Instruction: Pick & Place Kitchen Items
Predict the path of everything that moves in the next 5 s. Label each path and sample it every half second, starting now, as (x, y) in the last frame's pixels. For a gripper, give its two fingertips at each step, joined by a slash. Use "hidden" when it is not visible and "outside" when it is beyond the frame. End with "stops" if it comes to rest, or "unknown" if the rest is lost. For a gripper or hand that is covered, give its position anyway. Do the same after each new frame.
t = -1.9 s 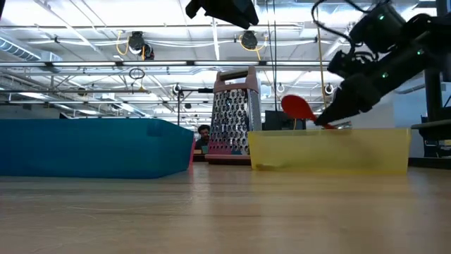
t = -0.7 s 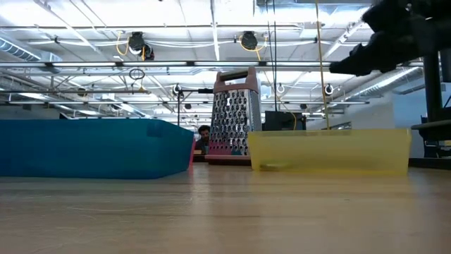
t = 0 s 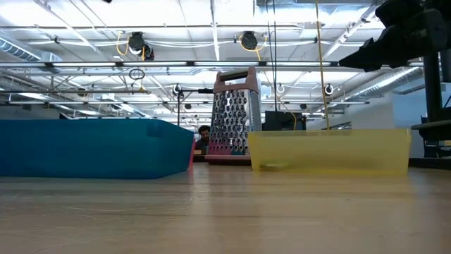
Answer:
robot's left gripper: outside outside (139, 33)/(137, 26) (128, 62)/(125, 57) (124, 70)/(120, 66) (118, 75)/(113, 71) (117, 78)/(112, 75) (118, 84)/(113, 81) stops
robot's right gripper: (347, 62)/(342, 64) (347, 62)/(342, 65) (347, 62)/(342, 65) (347, 62)/(342, 65) (347, 62)/(342, 65) (347, 62)/(342, 65) (347, 62)/(342, 65) (347, 62)/(342, 65) (347, 62)/(342, 65) (348, 47)/(344, 53) (354, 61)/(349, 66)

